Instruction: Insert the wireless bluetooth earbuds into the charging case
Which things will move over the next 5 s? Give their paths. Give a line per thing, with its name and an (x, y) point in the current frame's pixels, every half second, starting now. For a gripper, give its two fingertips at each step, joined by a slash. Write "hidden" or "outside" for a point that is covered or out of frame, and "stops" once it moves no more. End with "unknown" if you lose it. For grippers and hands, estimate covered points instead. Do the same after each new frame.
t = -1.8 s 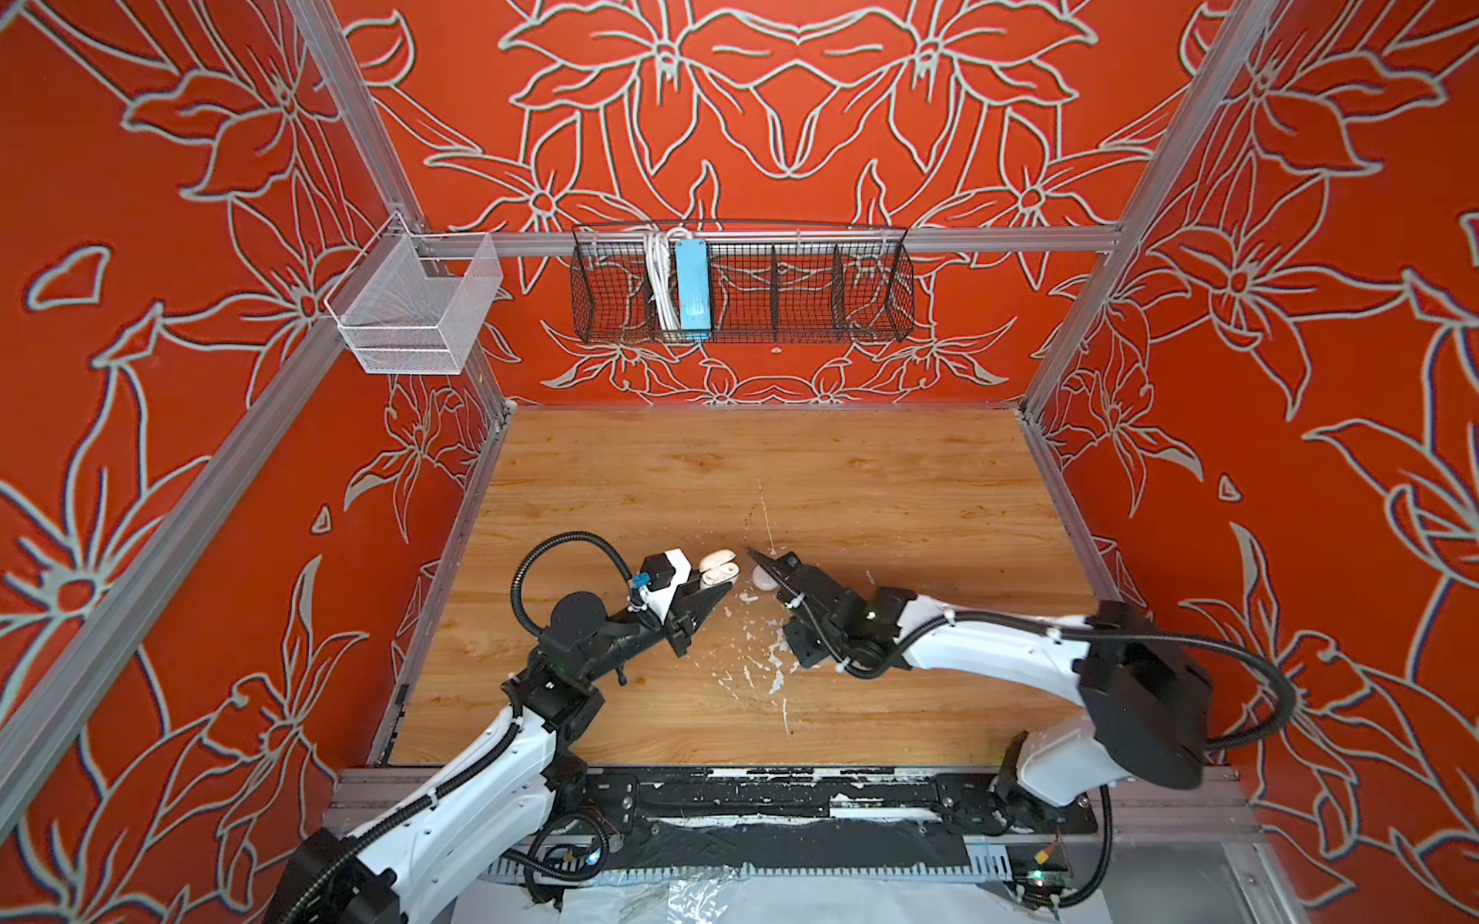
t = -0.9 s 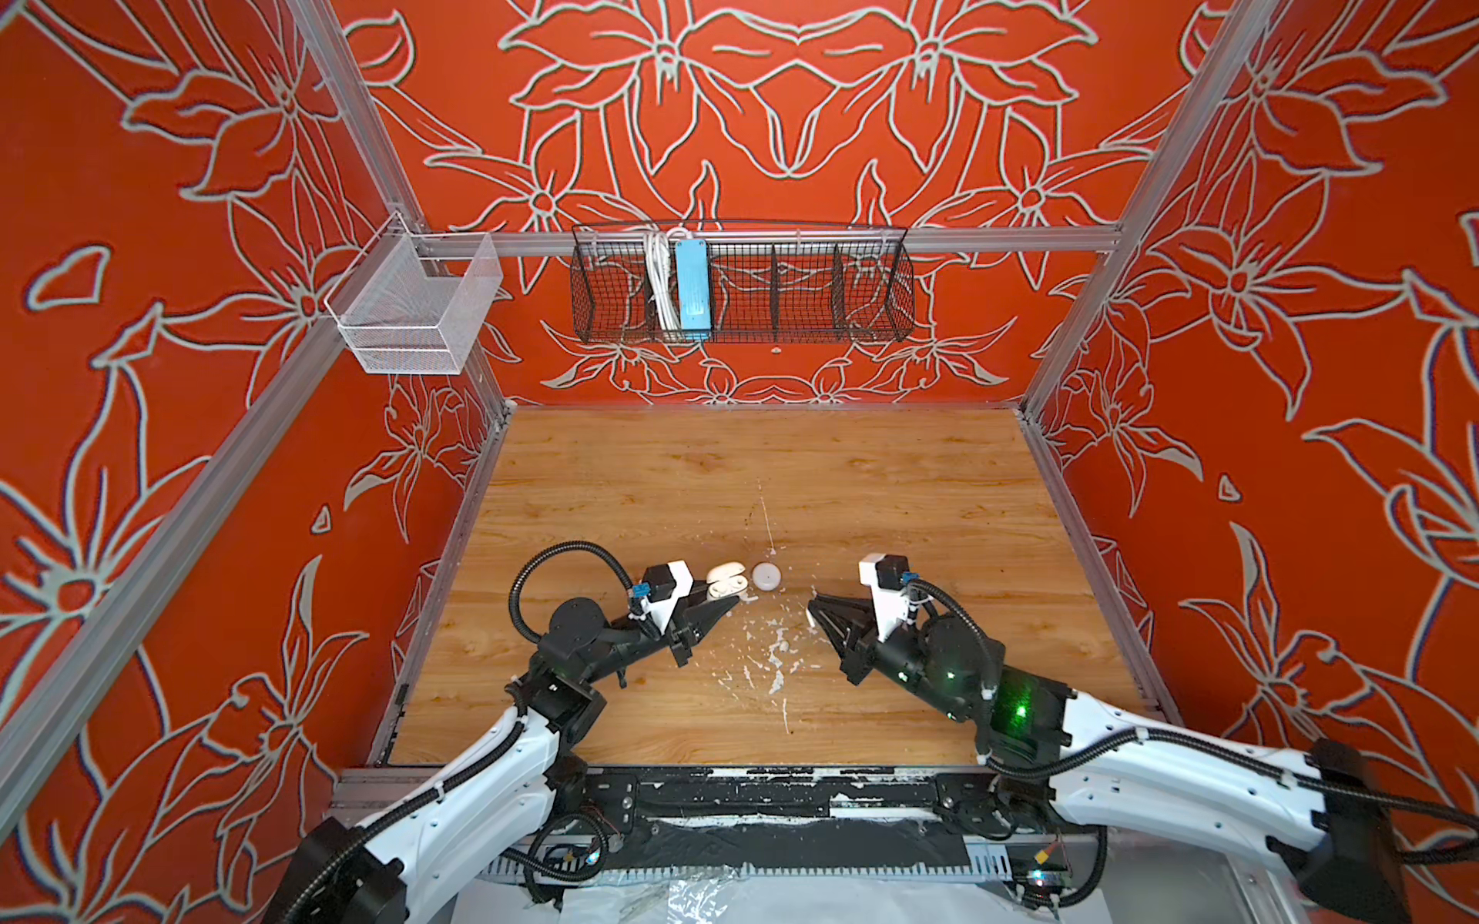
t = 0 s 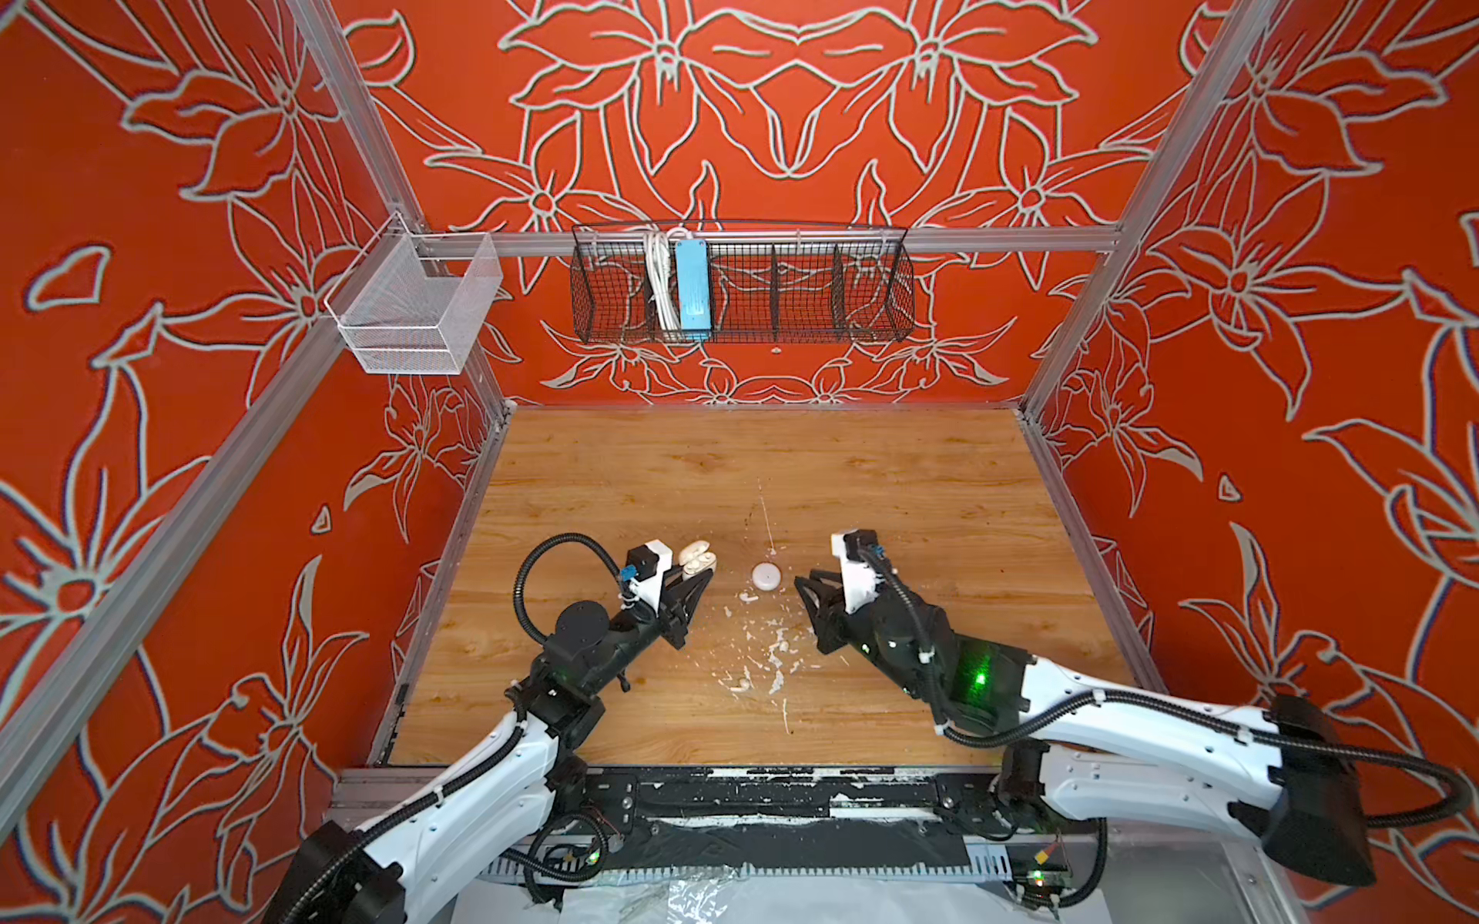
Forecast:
right gripper: (795, 580)/(811, 571) (754, 679)/(763, 666) (736, 693)/(745, 677) (720, 699)/(729, 681) (716, 702)/(726, 684) (716, 702)/(726, 684) (722, 704)/(731, 686) (723, 705)/(733, 686) (720, 699)/(729, 681) (719, 691)/(728, 673) (719, 682)/(728, 665)

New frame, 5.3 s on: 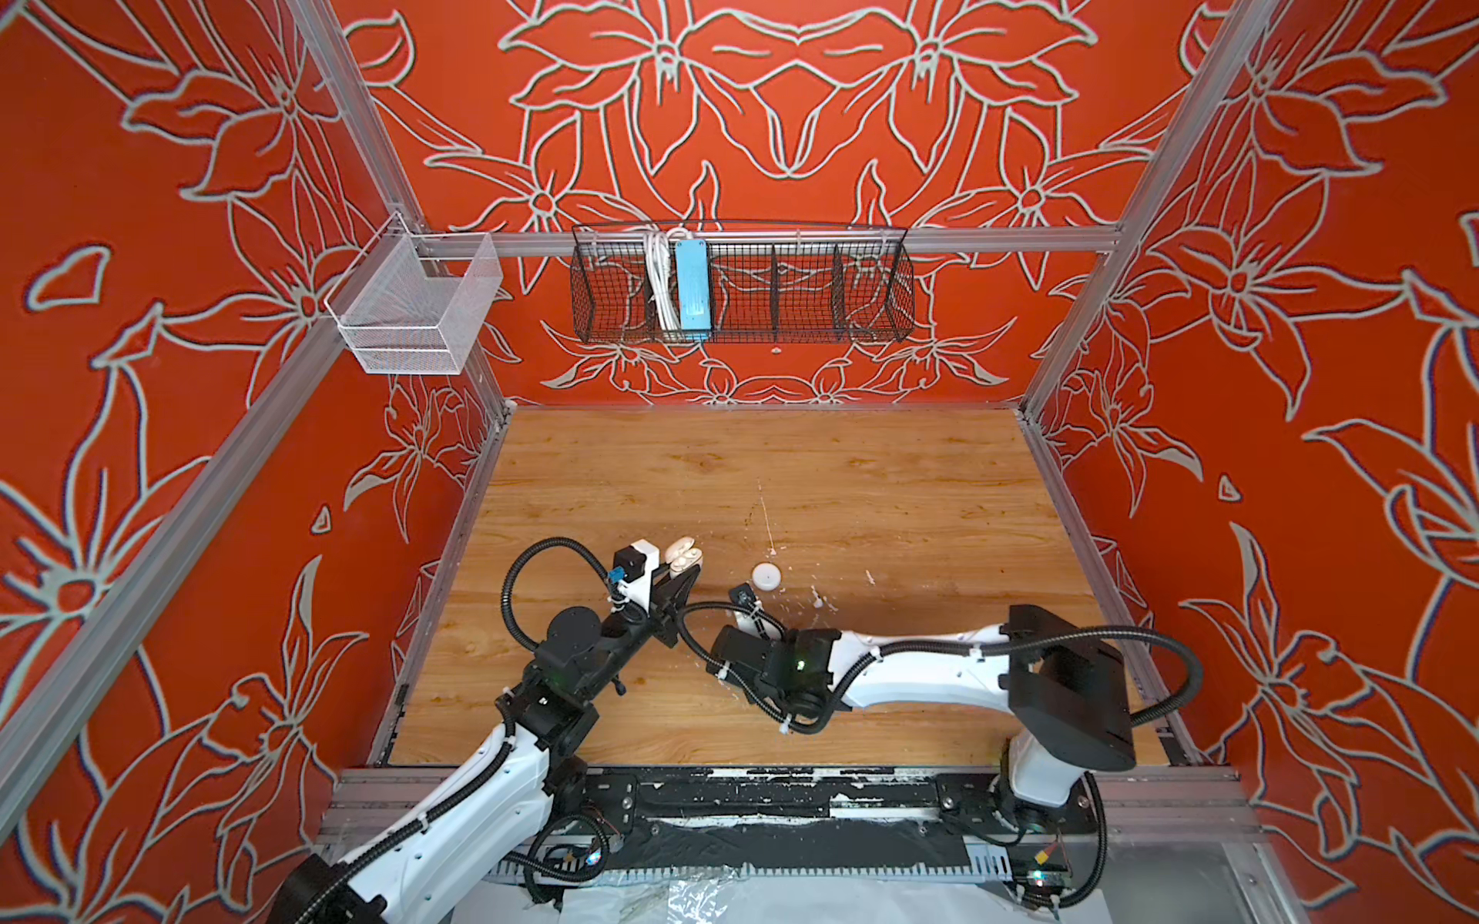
white charging case: (682, 554) (645, 557) (645, 554) (645, 554) (647, 554) (650, 555) (655, 556) (677, 555) (707, 568) (738, 586) (740, 590)
left gripper: (677, 561)/(700, 566) (638, 564)/(661, 566) (638, 561)/(663, 564) (638, 561)/(663, 564) (640, 561)/(666, 564) (643, 561)/(669, 564) (648, 561)/(672, 566) (672, 561)/(693, 568) (702, 572)/(721, 583) (733, 586)/(750, 602) (735, 591)/(753, 606)
right gripper: (719, 677)/(728, 661) (726, 684)/(737, 672) (726, 684)/(737, 677) (723, 686)/(733, 681) (723, 686)/(733, 681) (724, 687)/(733, 682) (727, 690)/(735, 685) (754, 669)/(761, 664) (785, 629)/(793, 623) (817, 586)/(825, 579) (797, 583)/(806, 574)

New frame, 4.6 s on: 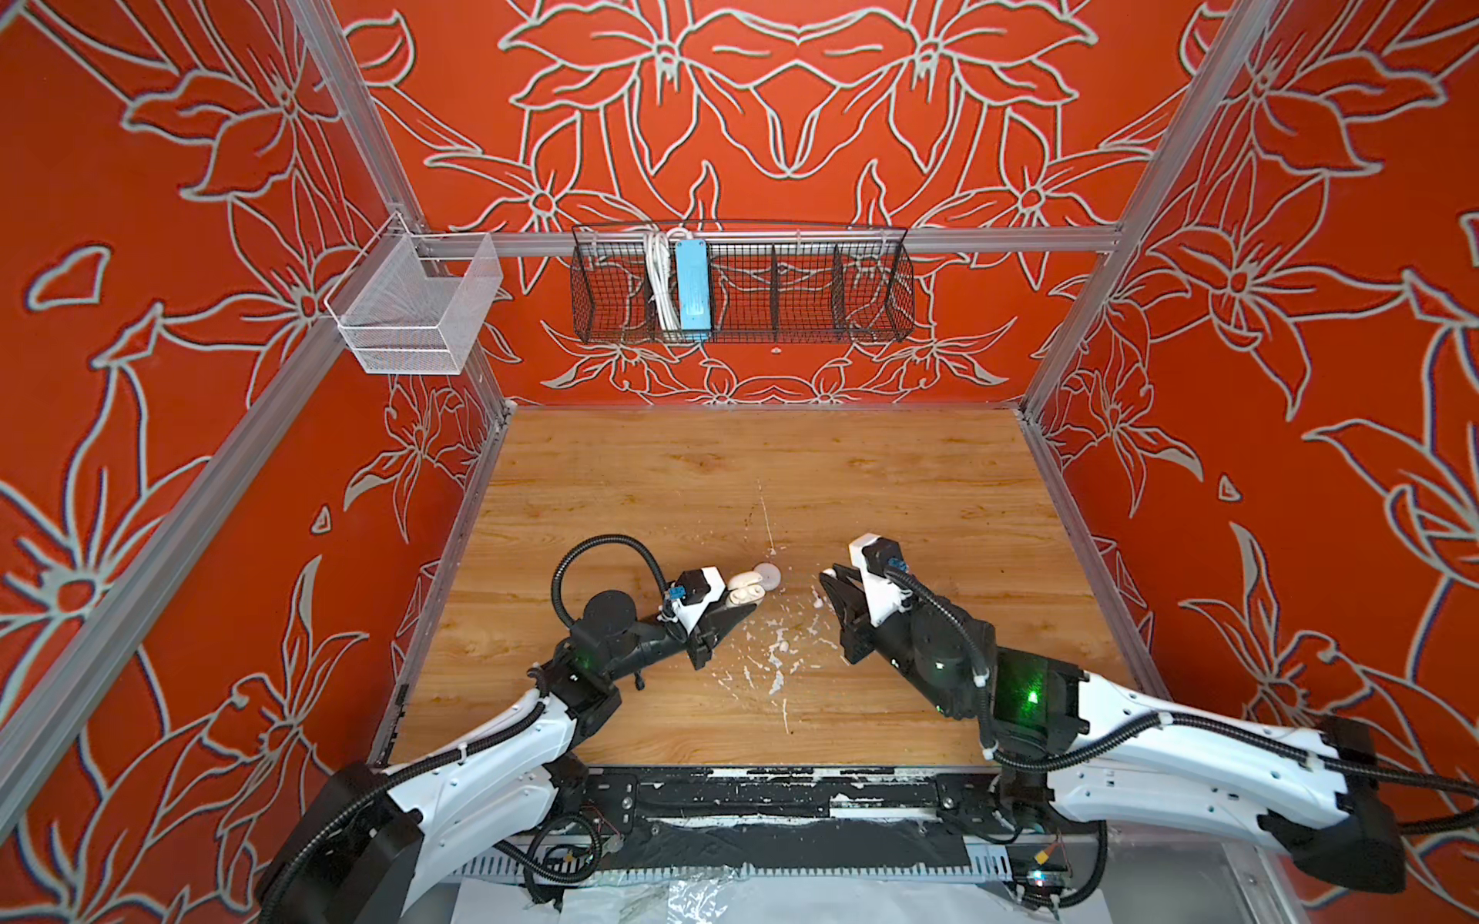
white charging case: (744, 589) (739, 590) (735, 595) (736, 610) (739, 620) (739, 625) (737, 615) stops
white earbud: (827, 573) (795, 578) (769, 584) (765, 592) (767, 597) (765, 600) (758, 603) (752, 600) stops
left gripper: (739, 589)/(756, 605) (734, 592)/(752, 607) (730, 596)/(749, 611) (731, 610)/(749, 626) (733, 620)/(749, 636) (733, 625)/(749, 641) (729, 616)/(746, 631) stops
right gripper: (823, 577)/(832, 571) (791, 584)/(800, 574) (764, 591)/(773, 579) (760, 599)/(770, 588) (760, 603)/(769, 592) (759, 605)/(768, 593) (753, 609)/(761, 597) (749, 607)/(756, 594) stops

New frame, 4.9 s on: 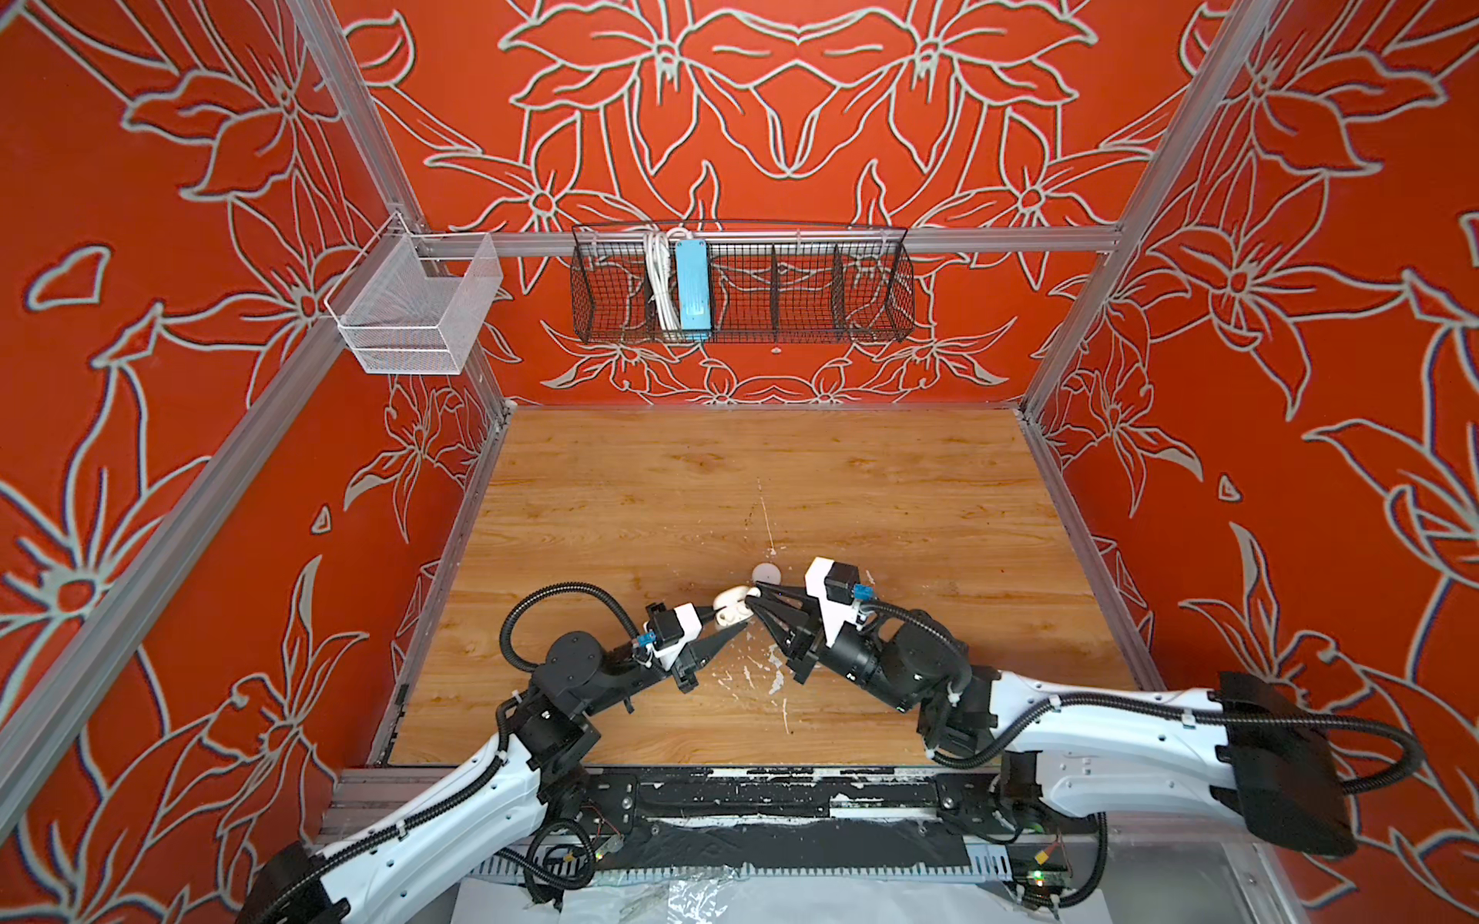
white charging case: (733, 605) (730, 604) (727, 603) (722, 603) (718, 603) (715, 603) (709, 595) (713, 593) (724, 604) (736, 621) (747, 635)
white earbud: (751, 594) (747, 591) (743, 590) (738, 594) (734, 594) (729, 594) (720, 595) (721, 596) (730, 606) (742, 624) (752, 638)
left gripper: (726, 608)/(746, 621) (724, 606)/(745, 620) (722, 605)/(743, 619) (717, 605)/(738, 619) (713, 605)/(734, 619) (711, 605)/(732, 619) (705, 599)/(725, 613) (709, 596)/(728, 610) (720, 605)/(737, 620) (733, 621)/(749, 638) (745, 632)/(758, 651)
right gripper: (746, 598)/(756, 587) (743, 597)/(752, 585) (738, 597)/(748, 585) (733, 598)/(743, 588) (729, 598)/(738, 589) (725, 598)/(734, 589) (719, 613)/(728, 597) (727, 624)/(741, 601) (740, 625)/(755, 602) (753, 624)/(766, 604) (763, 624)/(774, 606)

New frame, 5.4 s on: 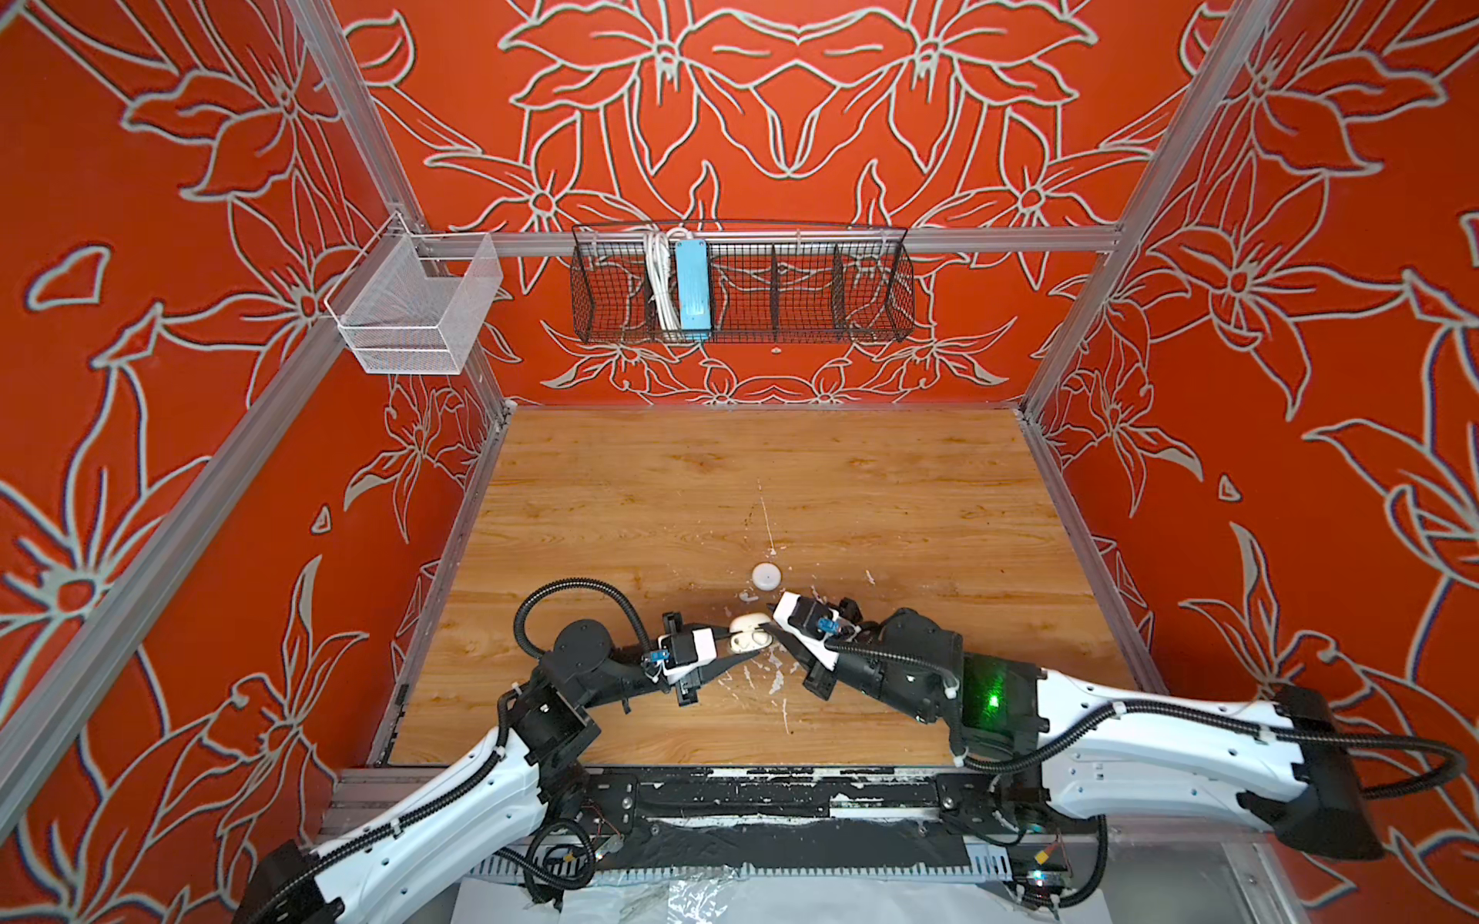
white charging case: (749, 633) (753, 638) (760, 637) (761, 633) (765, 640) (769, 646) (765, 660) (761, 642) (741, 615) (721, 589) (705, 568)
white earbud: (753, 638) (758, 642) (765, 642) (765, 638) (770, 645) (776, 651) (772, 664) (772, 651) hidden hidden hidden
left gripper: (746, 631)/(760, 651) (749, 635)/(760, 656) (758, 635)/(767, 658) (761, 633)/(770, 656) (765, 638)/(772, 661) (767, 641)/(773, 667) (765, 653)/(770, 679) (761, 637)/(768, 662) (739, 614)/(751, 633) (717, 590)/(733, 605) (700, 571)/(719, 582)
right gripper: (763, 626)/(774, 610) (770, 631)/(779, 605) (769, 633)/(781, 614) (768, 629)/(779, 615) (773, 633)/(783, 619) (792, 638)/(802, 620) (792, 649)/(799, 628) (804, 642)/(814, 622) (794, 652)/(803, 636) (783, 662)/(792, 650) (775, 670)/(784, 661)

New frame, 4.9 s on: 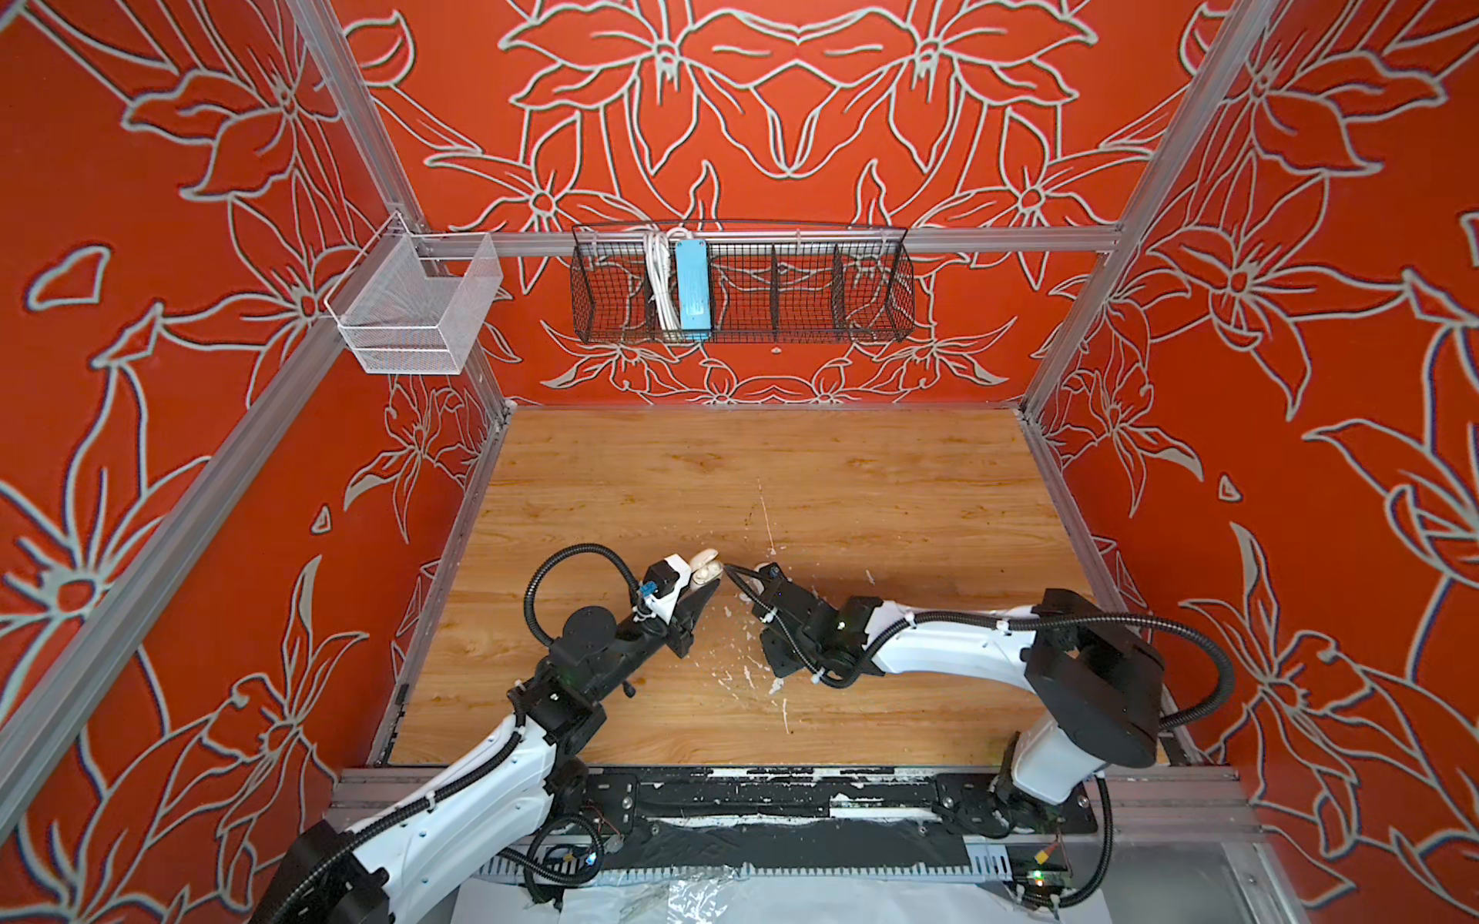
right gripper: (774, 670)/(783, 661) (776, 672)/(786, 663) (776, 675)/(786, 665) (778, 676)/(787, 667) (781, 677)/(790, 668) (787, 673)/(797, 664) (795, 644)/(797, 622) (792, 631)/(794, 609) (783, 640)/(793, 631) stops

